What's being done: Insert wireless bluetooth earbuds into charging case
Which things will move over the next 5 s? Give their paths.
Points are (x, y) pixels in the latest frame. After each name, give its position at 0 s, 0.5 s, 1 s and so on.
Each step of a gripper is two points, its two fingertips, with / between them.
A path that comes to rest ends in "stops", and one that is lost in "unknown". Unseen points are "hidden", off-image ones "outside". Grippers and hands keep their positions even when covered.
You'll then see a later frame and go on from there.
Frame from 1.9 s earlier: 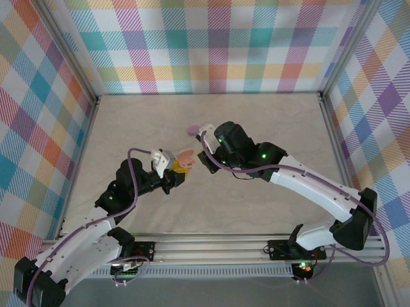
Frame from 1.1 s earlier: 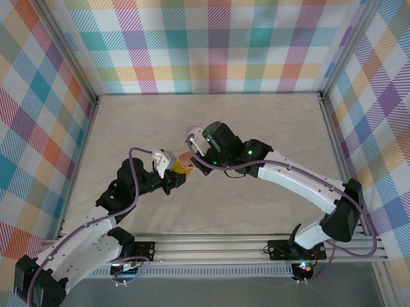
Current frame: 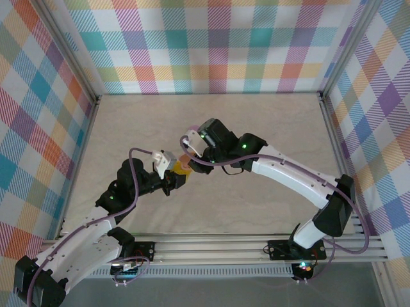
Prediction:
pink earbud: hidden hidden hidden (188, 162) (188, 162) (191, 162) (196, 161) stops
robot's left gripper: (186, 166)/(189, 172) (185, 165)/(189, 171) (184, 165)/(188, 170) (183, 164)/(187, 170) (181, 164)/(185, 169) (183, 165)/(187, 170) (190, 164)/(194, 169) (192, 161)/(196, 166) (189, 161)/(193, 166) stops
robot's right gripper: (190, 162)/(193, 157) (187, 161)/(192, 156) (186, 158)/(191, 153) (202, 139)/(209, 134) (217, 137)/(224, 136) (215, 136)/(221, 136) (220, 137)/(227, 137) (222, 140)/(227, 142) (219, 135)/(225, 138) stops

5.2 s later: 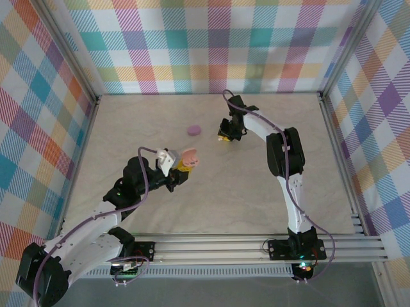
pink charging case: (190, 158) (187, 159) (190, 159) (193, 160) (216, 153) (234, 149) (240, 146) stops
pink earbud: (195, 161) (192, 162) (195, 163) (198, 164) (221, 156) (239, 152) hidden hidden hidden hidden (242, 149)
pink earbud: (220, 139) (223, 137) (227, 139) (232, 141) (240, 142) hidden hidden hidden hidden hidden (235, 149)
robot's left gripper: (187, 163)/(191, 168) (185, 163)/(190, 168) (185, 163)/(189, 169) (190, 165)/(194, 170) (214, 158)/(217, 163) (234, 151)/(237, 157) (239, 148)/(242, 155) (239, 149)/(242, 155) (239, 149)/(242, 155) (239, 149)/(242, 155) (236, 150)/(239, 156)
robot's right gripper: (221, 135)/(223, 136) (225, 133)/(227, 134) (229, 138)/(232, 138) (232, 136)/(235, 136) (242, 135)/(245, 135) (244, 138)/(247, 138) (242, 141)/(245, 141) (240, 142)/(243, 141) (239, 143)/(243, 142) (237, 143)/(243, 143) (239, 131)/(246, 131)

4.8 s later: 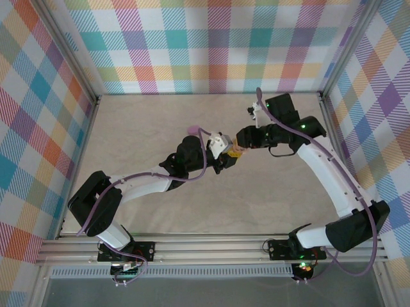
pink charging case: (240, 146) (233, 146) (232, 149) (231, 147) (233, 145) (231, 144) (229, 143) (227, 143) (225, 144) (225, 139) (224, 135)
robot's left gripper: (238, 148)/(241, 154) (231, 150)/(234, 156) (229, 150)/(232, 156) (227, 148)/(231, 154) (230, 146)/(234, 152) (229, 143)/(233, 149) (228, 143)/(231, 149) (225, 142)/(229, 148) (218, 136)/(230, 153) (192, 136)/(211, 156) (176, 150)/(197, 166)
robot's right gripper: (238, 138)/(245, 137) (235, 127)/(242, 127) (231, 137)/(237, 138) (238, 136)/(246, 137) (236, 133)/(243, 135) (232, 133)/(238, 136) (228, 136)/(230, 139) (226, 136)/(227, 140) (225, 137)/(226, 140) (225, 132)/(227, 135) (224, 130)/(228, 133)

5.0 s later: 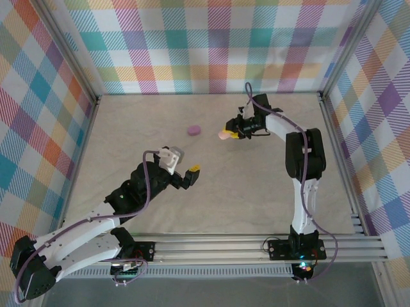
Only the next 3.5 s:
pink charging case: (224, 135) (220, 146) (217, 156) (215, 161) stops
robot's left gripper: (176, 150)/(197, 166) (153, 151)/(177, 154) (150, 153)/(174, 153) (143, 145)/(167, 146) (147, 140)/(170, 144) (139, 150)/(161, 153) (134, 151)/(155, 152) (135, 150)/(156, 152)
robot's right gripper: (224, 130)/(228, 133) (213, 155)/(216, 157) (211, 152)/(222, 158) (225, 136)/(243, 140) (261, 141)/(283, 142) (266, 146)/(288, 143) (274, 148)/(295, 148) (272, 147)/(293, 147)

